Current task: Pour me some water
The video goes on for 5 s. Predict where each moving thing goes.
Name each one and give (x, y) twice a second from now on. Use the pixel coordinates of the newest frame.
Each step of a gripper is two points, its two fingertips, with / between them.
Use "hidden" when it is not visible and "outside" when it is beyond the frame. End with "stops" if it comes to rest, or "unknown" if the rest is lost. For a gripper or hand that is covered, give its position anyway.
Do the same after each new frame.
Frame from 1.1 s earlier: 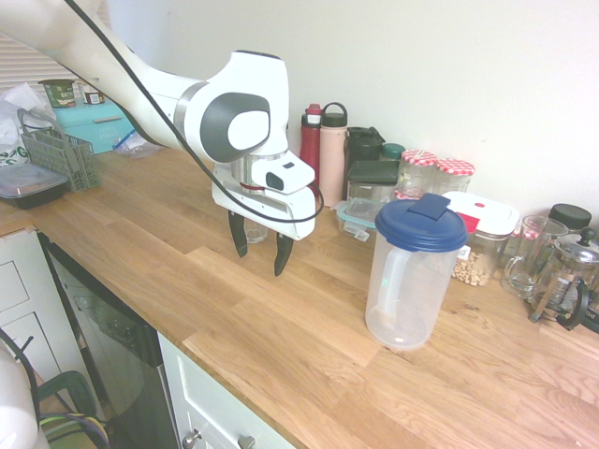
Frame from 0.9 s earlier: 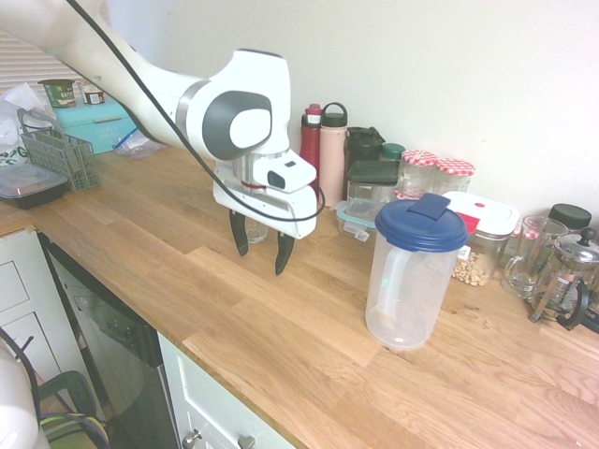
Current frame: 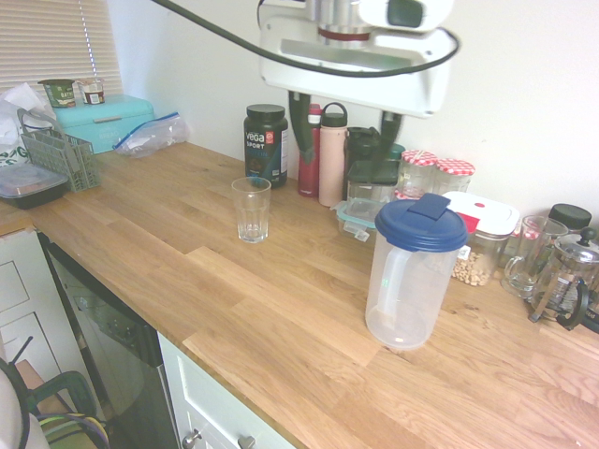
clear plastic pitcher with blue lid: (414, 272) (414, 272) (414, 272) (417, 271) (420, 270) (422, 264) (404, 202) (333, 175) (309, 181) (303, 193) (308, 190)
robot gripper with black fingers: (308, 163)/(374, 173) (350, 230)/(419, 253) (356, 268)/(417, 293) (369, 269)/(417, 290) (383, 271)/(417, 288) (396, 269)/(417, 280) (398, 200)/(421, 199) (338, 162)/(359, 156) (315, 161)/(330, 155) (306, 165)/(316, 161) (309, 162)/(319, 158)

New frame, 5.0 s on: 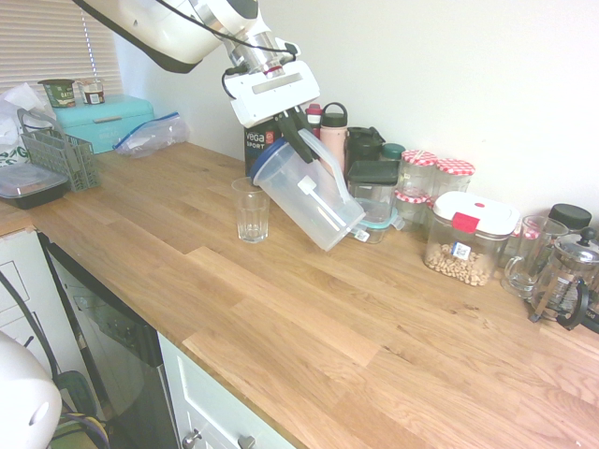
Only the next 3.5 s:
clear plastic pitcher with blue lid: (308, 190) (297, 163) (324, 172) (343, 199) (384, 236) (422, 238) (451, 273) (428, 269)
robot gripper with black fingers: (309, 162)/(319, 158) (308, 135)/(318, 132) (345, 153)/(356, 153) (361, 188)/(384, 188) (380, 236)/(406, 235) (396, 238)/(415, 247) (403, 261)/(423, 278) (384, 254)/(402, 273)

